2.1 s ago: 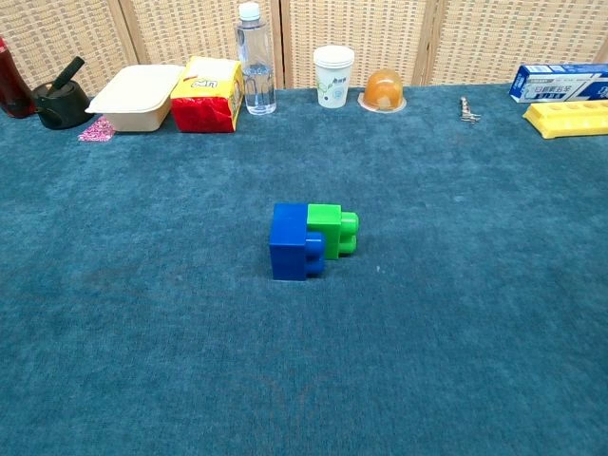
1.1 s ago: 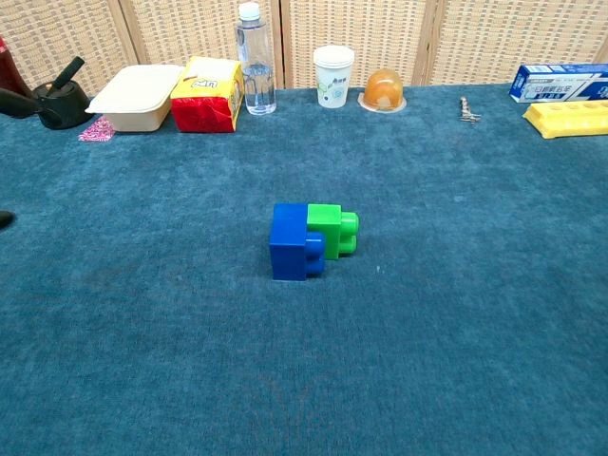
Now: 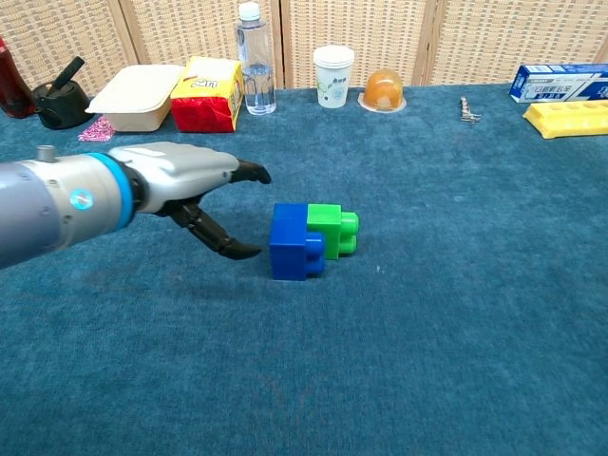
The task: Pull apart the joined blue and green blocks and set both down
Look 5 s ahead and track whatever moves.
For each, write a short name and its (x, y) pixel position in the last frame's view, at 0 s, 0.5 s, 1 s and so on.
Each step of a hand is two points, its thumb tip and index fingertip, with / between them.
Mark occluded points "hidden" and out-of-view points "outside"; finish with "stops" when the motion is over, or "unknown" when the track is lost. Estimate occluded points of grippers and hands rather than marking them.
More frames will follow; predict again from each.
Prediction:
blue toy block: (295, 241) (297, 239) (308, 231) (324, 212) (347, 168) (380, 145) (423, 163) (453, 171) (468, 171) (476, 161) (478, 158)
green toy block: (332, 231) (333, 229) (343, 224) (361, 207) (390, 164) (425, 143) (468, 166) (498, 177) (512, 179) (519, 177) (527, 172)
left robot hand: (260, 251)/(270, 180) (287, 257)/(288, 202) (301, 245)/(300, 194) (319, 225)/(321, 172) (344, 178)/(345, 125) (380, 147)/(378, 100) (430, 160)/(425, 119) (466, 166)/(455, 126) (484, 163)/(470, 125) (500, 149)/(481, 116) (499, 141)/(477, 112)
right robot hand: outside outside outside outside outside outside (583, 191)/(548, 145) (553, 193)/(526, 149) (534, 190)/(512, 147) (529, 181)/(517, 142) (531, 173)/(523, 134)

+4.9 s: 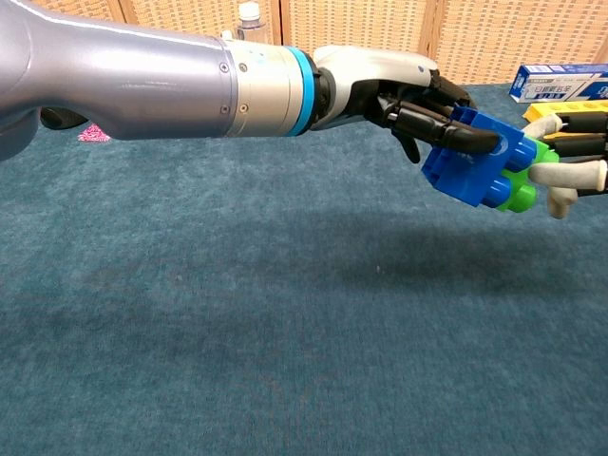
blue toy block: (477, 157) (485, 161) (477, 160) (448, 156) (393, 137) (322, 154) (305, 199) (286, 226) (278, 237) stops
green toy block: (523, 172) (541, 172) (543, 173) (551, 188) (560, 230) (521, 271) (512, 263) stops
left robot hand: (500, 142)/(477, 111) (494, 139)/(479, 116) (484, 139)/(471, 116) (453, 134)/(445, 111) (397, 117)/(395, 94) (325, 149)/(332, 109) (310, 200)/(317, 159) (306, 214)/(322, 148) (238, 178)/(250, 94) (81, 168)/(81, 76) outside
right robot hand: (530, 173)/(522, 134) (535, 172)/(530, 134) (542, 173)/(536, 137) (558, 188)/(551, 152) (564, 234)/(556, 193) (541, 272)/(509, 213) (586, 229)/(551, 164) (600, 222)/(564, 156) outside outside outside

